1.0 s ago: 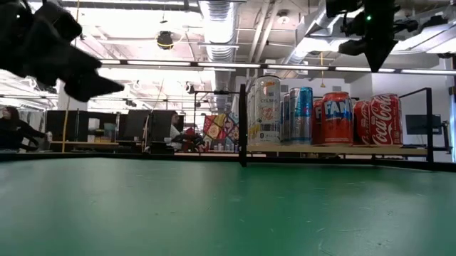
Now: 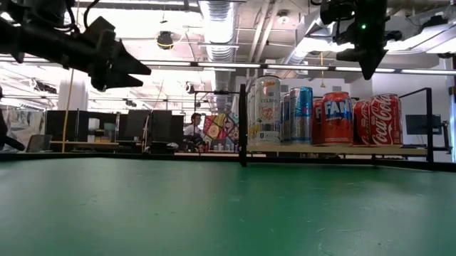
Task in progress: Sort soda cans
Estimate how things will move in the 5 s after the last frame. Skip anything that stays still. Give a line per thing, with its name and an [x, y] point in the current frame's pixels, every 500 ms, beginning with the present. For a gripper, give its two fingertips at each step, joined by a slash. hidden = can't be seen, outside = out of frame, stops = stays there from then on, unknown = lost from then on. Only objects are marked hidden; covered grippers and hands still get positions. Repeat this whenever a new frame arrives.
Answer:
robot's right gripper: [366, 84]/[367, 84] [361, 84]/[361, 84] [381, 89]/[382, 88] [395, 102]/[396, 102] [386, 107]/[387, 106] [396, 105]/[396, 105] [391, 106]/[391, 106] [372, 86]/[372, 85] [370, 100]/[370, 100] [383, 106]/[383, 106] [394, 105]/[394, 104]

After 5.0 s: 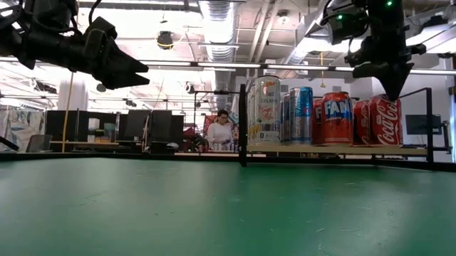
robot's left gripper: [149, 80]/[148, 69] [150, 78]/[147, 68] [150, 72]/[143, 56] [120, 26]/outside [129, 75]/[122, 52] [127, 93]/[124, 80] [128, 91]/[124, 84] stops
robot's right gripper: [394, 105]/[394, 104] [363, 84]/[363, 84] [290, 9]/[290, 9] [297, 16]/[297, 17] [331, 60]/[331, 60] [326, 91]/[326, 91] [327, 112]/[327, 111] [338, 139]/[337, 139] [341, 145]/[340, 144] stops

